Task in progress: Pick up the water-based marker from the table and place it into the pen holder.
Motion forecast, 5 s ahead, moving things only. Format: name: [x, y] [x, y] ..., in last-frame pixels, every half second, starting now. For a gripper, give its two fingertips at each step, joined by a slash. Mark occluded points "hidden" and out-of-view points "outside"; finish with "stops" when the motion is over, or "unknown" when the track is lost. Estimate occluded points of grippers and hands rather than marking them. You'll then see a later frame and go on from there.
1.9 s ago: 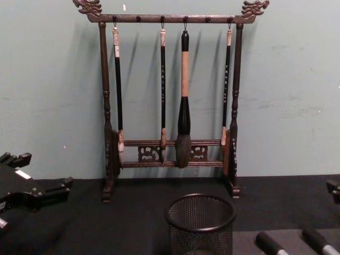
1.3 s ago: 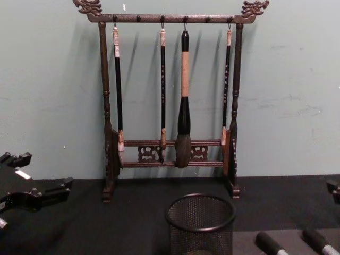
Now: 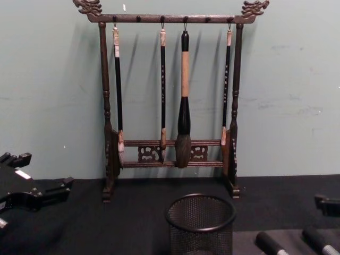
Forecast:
black and silver marker: [330, 251] [330, 251] [330, 251] [330, 251] [330, 251] [330, 251] [330, 251] [327, 236] [321, 212] [315, 188] [278, 152]
robot's right gripper: [321, 201]/outside [306, 224]/outside [299, 236]/[338, 222] [298, 239]/[337, 226] [297, 243]/[336, 230] [297, 243]/[335, 229] [301, 241]/[329, 231] [312, 237]/[321, 234] [312, 237]/[321, 234] [293, 185]/[302, 182] [256, 106]/[265, 103]

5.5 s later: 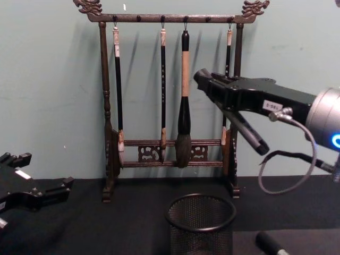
black and silver marker: [232, 112] [211, 135] [190, 157] [190, 166] [190, 167] [193, 212] [189, 214] [184, 215] stops
robot's right gripper: [204, 81]/[213, 79] [177, 101]/[185, 99] [160, 124]/[169, 121] [159, 133]/[167, 131] [159, 135]/[167, 132] [154, 136]/[170, 131] [145, 139]/[178, 129] [144, 139]/[180, 128] [185, 129]/[222, 118] [242, 151]/[281, 137] [259, 192]/[298, 177]

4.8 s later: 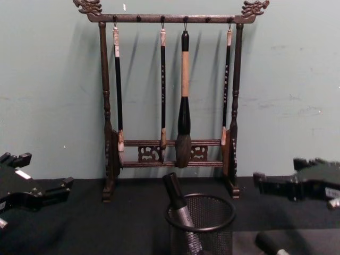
robot's right gripper: [258, 177]/[296, 162] [254, 210]/[295, 194] [249, 229]/[290, 214] [249, 238]/[289, 223] [248, 242]/[288, 228] [247, 243]/[287, 229] [246, 245]/[286, 231] [246, 248]/[286, 234] [246, 247]/[285, 233] [250, 245]/[280, 235] [260, 242]/[272, 238]

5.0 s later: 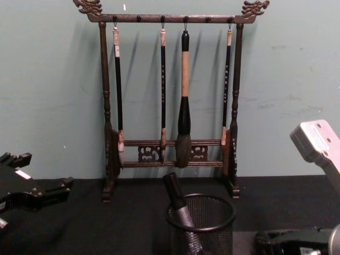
black and silver marker: [184, 215] [184, 215] [184, 215] [184, 215] [184, 215] [184, 215] [184, 215] [185, 216] [186, 217] [186, 221] [183, 222]
black and silver marker: [283, 254] [283, 253] [283, 214] [273, 168] [234, 143] [203, 150] [192, 159] [194, 180] [195, 202] [194, 214] [188, 217]
robot's right gripper: [260, 242]/[272, 238] [262, 242]/[271, 238] [263, 208]/[273, 205] [243, 125]/[252, 124] [206, 108]/[215, 107] [173, 116]/[183, 115] [162, 125]/[171, 124] [162, 134]/[171, 133] [162, 133]/[171, 132] [151, 134]/[179, 130] [145, 136]/[185, 130]

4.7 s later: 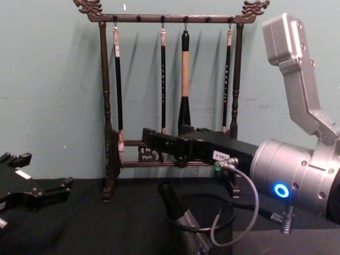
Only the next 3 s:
robot's right gripper: [147, 135]/[183, 130] [149, 135]/[189, 129] [207, 135]/[248, 124] [263, 177]/[304, 166] [265, 180]/[306, 169] stops

